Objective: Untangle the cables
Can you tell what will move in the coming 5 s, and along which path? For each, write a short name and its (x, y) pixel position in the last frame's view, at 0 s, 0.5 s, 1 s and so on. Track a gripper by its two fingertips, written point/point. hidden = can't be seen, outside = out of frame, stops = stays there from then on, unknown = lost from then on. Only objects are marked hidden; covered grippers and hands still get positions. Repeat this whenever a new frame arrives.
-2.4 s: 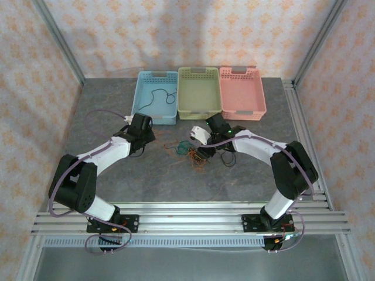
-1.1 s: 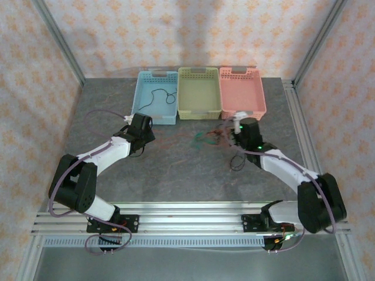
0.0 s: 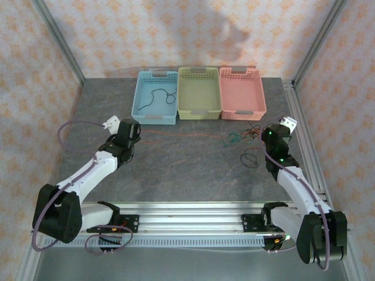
green cable: (233, 139) (233, 140) (231, 140) (227, 148) (227, 148) (227, 148) (227, 148) (227, 148) (227, 147) (220, 146) (202, 143)
orange cable: (183, 136) (183, 137) (183, 138) (182, 144) (179, 150) (179, 152) (179, 153) (179, 153) (179, 153) (177, 152) (174, 151)
orange cable: (254, 138) (258, 140) (257, 143) (255, 146) (250, 147) (248, 148) (248, 148) (248, 148) (247, 148) (242, 146) (229, 142)
black cable: (250, 133) (251, 135) (250, 138) (245, 143) (243, 144) (243, 144) (243, 144) (242, 144) (242, 144) (236, 144) (223, 142)
green cable: (237, 138) (239, 139) (237, 140) (234, 148) (233, 148) (233, 148) (233, 148) (233, 148) (233, 148) (226, 147) (209, 144)
robot's left gripper: (125, 133)/(125, 133) (116, 135)/(116, 135) (114, 136)/(114, 136) (117, 138)/(117, 138) (121, 138)/(139, 127) (185, 127)/(201, 132) (195, 140)/(208, 150) (201, 140)/(211, 150) (205, 140)/(213, 150) (205, 143)/(213, 150) (206, 149)/(206, 149)
robot's right gripper: (275, 127)/(275, 127) (286, 133)/(286, 133) (288, 135)/(288, 135) (283, 136)/(283, 136) (265, 133)/(265, 133) (264, 132)/(264, 132) stops

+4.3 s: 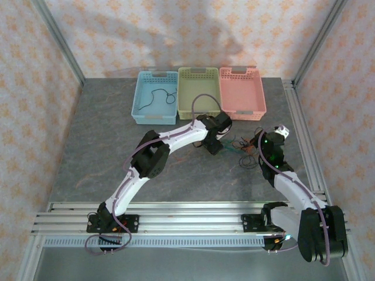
black cable: (251, 153) (252, 153) (252, 152) (253, 152) (251, 150) (245, 147) (229, 133) (192, 103) (155, 72) (164, 105) (163, 106)
green cable: (227, 147) (209, 144) (191, 142) (172, 139) (163, 140) stops
orange cable: (179, 153) (175, 152) (172, 150) (168, 149) (159, 152) stops
orange cable: (247, 148) (235, 144) (222, 140) (209, 136) (190, 133) stops
black cable: (242, 144) (228, 143) (214, 142) (200, 140) (186, 136) stops
green cable: (233, 148) (216, 145) (198, 142) (180, 139) (172, 135) stops
robot's left gripper: (205, 142)/(214, 150) (207, 148)/(209, 150) (196, 143)/(196, 143) (158, 128)/(158, 128) (139, 129)/(139, 129) (147, 136)/(148, 136) (146, 137)/(146, 137) (137, 138)/(137, 138) (135, 136)/(135, 136) (135, 136)/(135, 136) (145, 141)/(146, 140)
robot's right gripper: (262, 132)/(262, 132) (262, 132)/(262, 132) (262, 132)/(262, 132) (266, 132)/(266, 132) (267, 133)/(267, 133) (256, 132)/(256, 132) (237, 95)/(237, 95) (187, 33)/(187, 33) (163, 56)/(163, 56) (165, 85)/(168, 87) (180, 93)/(187, 93)

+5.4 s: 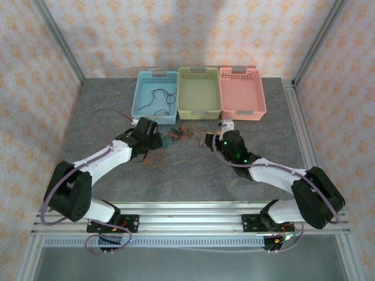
green cable: (164, 140) (165, 140) (169, 139) (180, 145) (184, 149) (187, 150) (187, 155) (183, 160) (177, 152) stops
orange cable: (159, 152) (159, 152) (161, 153) (165, 156) (167, 157) (169, 158) (169, 159) (166, 159) (162, 159) stops
orange cable: (190, 133) (190, 133) (190, 133) (192, 138) (194, 141) (197, 143) (196, 146) (194, 148) (188, 146) stops
black cable: (186, 136) (186, 136) (187, 135) (189, 138) (193, 143) (196, 146) (199, 149) (196, 149) (189, 146) stops
green cable: (172, 135) (172, 135) (173, 136) (182, 144) (186, 151) (189, 155) (189, 161) (186, 166) (180, 156) stops
robot's left gripper: (144, 143)/(157, 140) (152, 137)/(163, 135) (162, 132)/(162, 132) (174, 135)/(174, 135) (182, 138)/(182, 138) (183, 143)/(183, 143) (186, 144)/(186, 144) (179, 143)/(179, 143) (170, 137)/(170, 137) (166, 135)/(166, 135) (172, 139)/(172, 139)
robot's right gripper: (208, 133)/(215, 133) (209, 136)/(215, 135) (209, 135)/(215, 134) (202, 138)/(208, 136) (185, 154)/(192, 147) (186, 157)/(191, 149) (186, 157)/(189, 154) (184, 157)/(184, 157) (184, 159)/(189, 151) (182, 160)/(187, 152) (179, 165)/(183, 156)

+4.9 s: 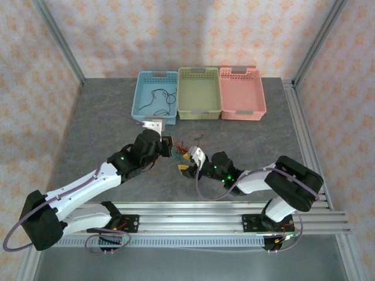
green cable: (178, 153) (180, 150) (170, 150) (155, 139) (150, 133) (158, 133) (167, 133) (169, 135) (179, 137) (183, 138) (182, 137)
orange cable: (161, 159) (161, 159) (156, 160) (150, 162) (150, 162) (150, 162) (149, 162) (150, 164) (154, 166) (157, 167) (158, 166)
orange cable: (187, 146) (189, 146) (183, 144) (176, 146) (168, 147) (170, 147) (172, 147) (170, 154) (181, 161) (185, 164) (186, 162)
black cable: (187, 145) (189, 145) (183, 143) (175, 144) (166, 147) (170, 145) (175, 143) (173, 153) (183, 157) (185, 158) (186, 157)
green cable: (181, 157) (183, 156) (180, 157) (182, 160) (181, 159) (183, 158) (185, 156) (182, 161) (189, 164) hidden hidden
robot's left gripper: (170, 137)/(170, 137) (176, 140)/(176, 140) (151, 131)/(151, 131) (135, 121)/(135, 121) (131, 118)/(131, 118) (134, 116)/(134, 116) (153, 115)/(153, 115) (156, 113)/(156, 113) (171, 119)/(171, 119) (177, 123)/(177, 123) (175, 121)/(175, 121)
robot's right gripper: (179, 165)/(184, 157) (179, 160)/(181, 157) (180, 160)/(180, 160) (182, 163)/(182, 163) (183, 157)/(183, 157) (183, 162)/(189, 152) (185, 156)/(193, 148) (187, 154)/(194, 147) (184, 161)/(192, 149) (184, 160)/(189, 153) (187, 155)/(187, 155)

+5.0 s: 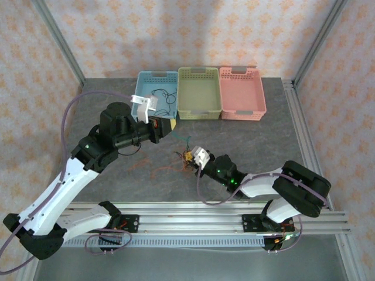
green cable: (182, 137) (142, 125) (137, 115) (156, 115) (177, 100) (203, 90) (233, 92) (246, 94) (243, 98) stops
orange cable: (158, 166) (160, 156) (166, 153) (166, 153) (168, 154) stops
orange cable: (186, 162) (194, 148) (202, 145) (203, 145) (206, 147) stops
black cable: (186, 157) (195, 144) (207, 138) (207, 137) (211, 140) stops
robot's left gripper: (174, 121)/(174, 121) (127, 109)/(127, 109) (105, 103)/(105, 103) (139, 97)/(139, 97) (162, 78)/(162, 78) (196, 59)/(196, 59) (220, 66)/(220, 66) (228, 86)/(234, 86) (221, 90)/(236, 93) (205, 83)/(222, 86) (164, 115)/(181, 115)
robot's right gripper: (187, 154)/(187, 154) (206, 141)/(206, 141) (217, 138)/(217, 138) (218, 137)/(218, 137) (224, 135)/(235, 134) (244, 131)/(255, 134) (243, 131)/(254, 134) (240, 132)/(251, 135) (238, 132)/(249, 134) (234, 131)/(246, 133) (217, 132)/(228, 133)

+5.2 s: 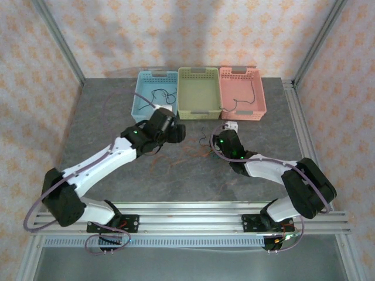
orange cable: (169, 154) (169, 154) (170, 154) (170, 154) (171, 153) (171, 151) (168, 150) (163, 150) (136, 153) (126, 151) (142, 143)
orange cable: (207, 149) (207, 149) (207, 149) (207, 149) (206, 149) (203, 150) (200, 150) (200, 151) (204, 155) (208, 158) (209, 157)
black cable: (212, 142) (212, 142) (212, 142) (212, 142) (210, 142) (206, 143) (203, 142) (203, 142) (204, 144) stops
robot's left gripper: (164, 128)/(181, 129) (169, 151)/(181, 153) (175, 153)/(184, 154) (177, 155)/(187, 157) (180, 153)/(180, 153) (167, 146)/(167, 146) (162, 146)/(162, 146) (159, 144)/(159, 144) (134, 131)/(134, 131) (120, 128)/(120, 128) (147, 109)/(147, 109)
robot's right gripper: (214, 136)/(226, 136) (216, 135)/(227, 136) (216, 134)/(227, 135) (216, 134)/(227, 135) (216, 134)/(227, 135) (211, 135)/(222, 136) (205, 140)/(215, 140) (209, 145)/(212, 145) (217, 141)/(218, 141) (221, 139)/(222, 139) (222, 138)/(222, 138)

